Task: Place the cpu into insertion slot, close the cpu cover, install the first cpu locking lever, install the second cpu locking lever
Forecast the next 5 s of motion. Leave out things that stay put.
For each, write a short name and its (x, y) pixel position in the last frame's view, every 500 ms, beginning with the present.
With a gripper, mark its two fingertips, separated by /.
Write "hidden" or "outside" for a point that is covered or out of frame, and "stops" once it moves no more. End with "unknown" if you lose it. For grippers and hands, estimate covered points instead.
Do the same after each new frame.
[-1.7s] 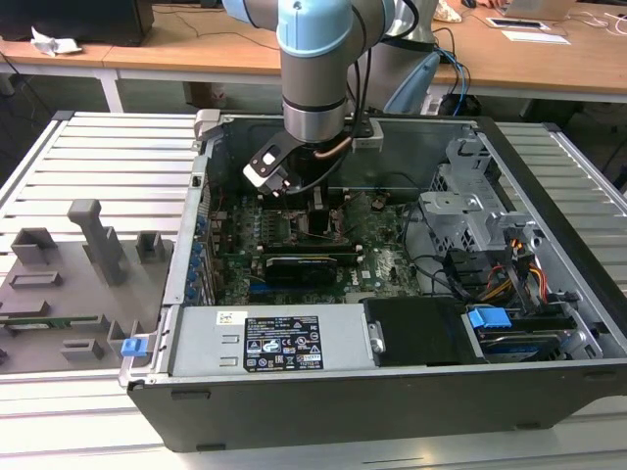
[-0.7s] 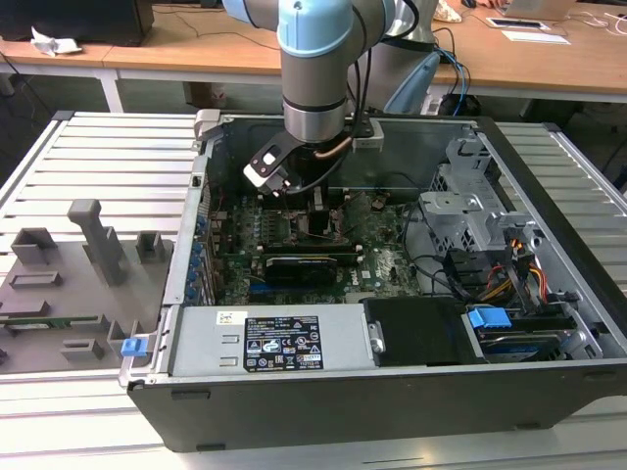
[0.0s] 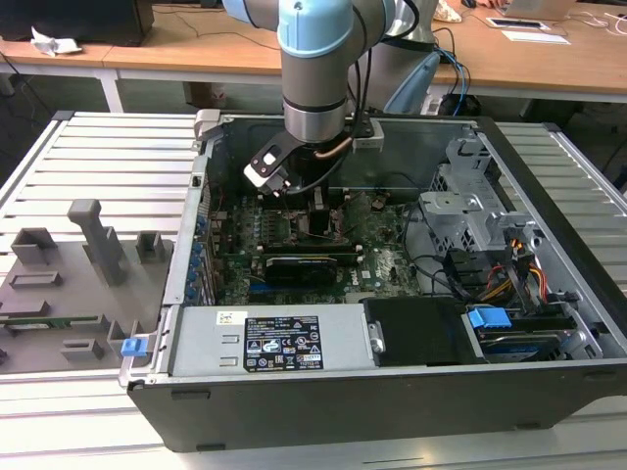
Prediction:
gripper: (316, 239)/(314, 219) (316, 240)/(313, 217) (316, 231)/(314, 217) (316, 224)/(316, 222) (316, 222)/(316, 221) (316, 221)/(316, 221) (316, 219)/(316, 219) (316, 215)/(316, 215) (317, 212)/(317, 211) (317, 210)/(317, 210) (317, 206)/(317, 206)

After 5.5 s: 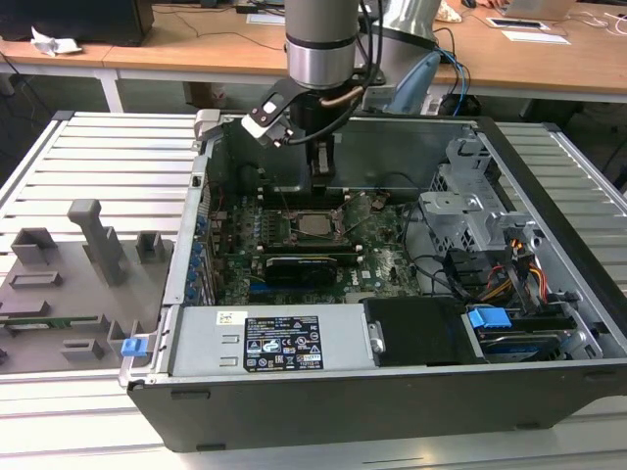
gripper: (318, 198)/(318, 197) (325, 197)/(324, 196) (336, 197)/(336, 196) (342, 197)/(342, 196) (349, 197)/(349, 197) (351, 199)/(351, 199) (359, 199)/(359, 199) (363, 199)/(363, 199) (366, 199)/(366, 199) (369, 199)/(369, 199) (371, 200)/(371, 199)

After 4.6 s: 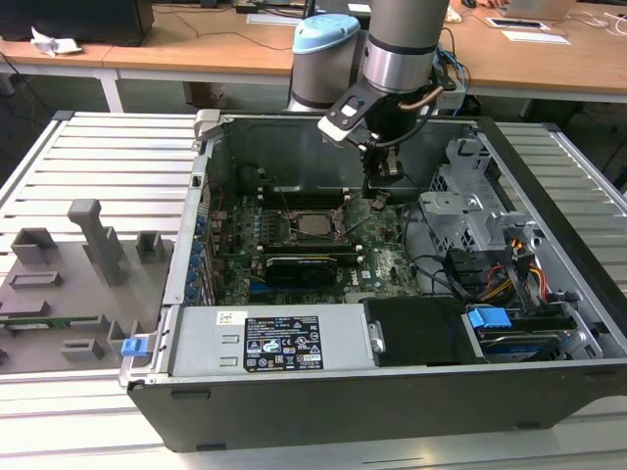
gripper: (369, 199)/(369, 199) (372, 200)/(372, 199) (376, 200)/(376, 200) (379, 201)/(378, 201) (380, 203)/(380, 202) (381, 205)/(381, 205) (380, 207)/(380, 207) (377, 208)/(377, 208) (375, 208)/(375, 208) stops

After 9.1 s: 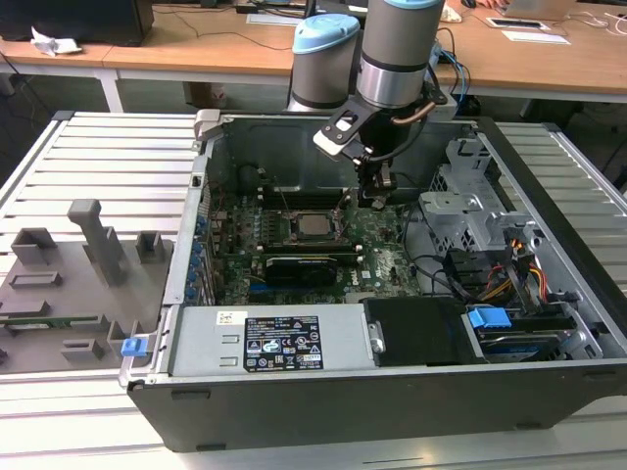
gripper: (364, 208)/(364, 208) (363, 208)/(363, 208) (363, 208)/(363, 208) (362, 208)/(362, 208) (360, 209)/(360, 208) (358, 209)/(358, 208) (356, 209)/(356, 208) (354, 209)/(354, 208) stops

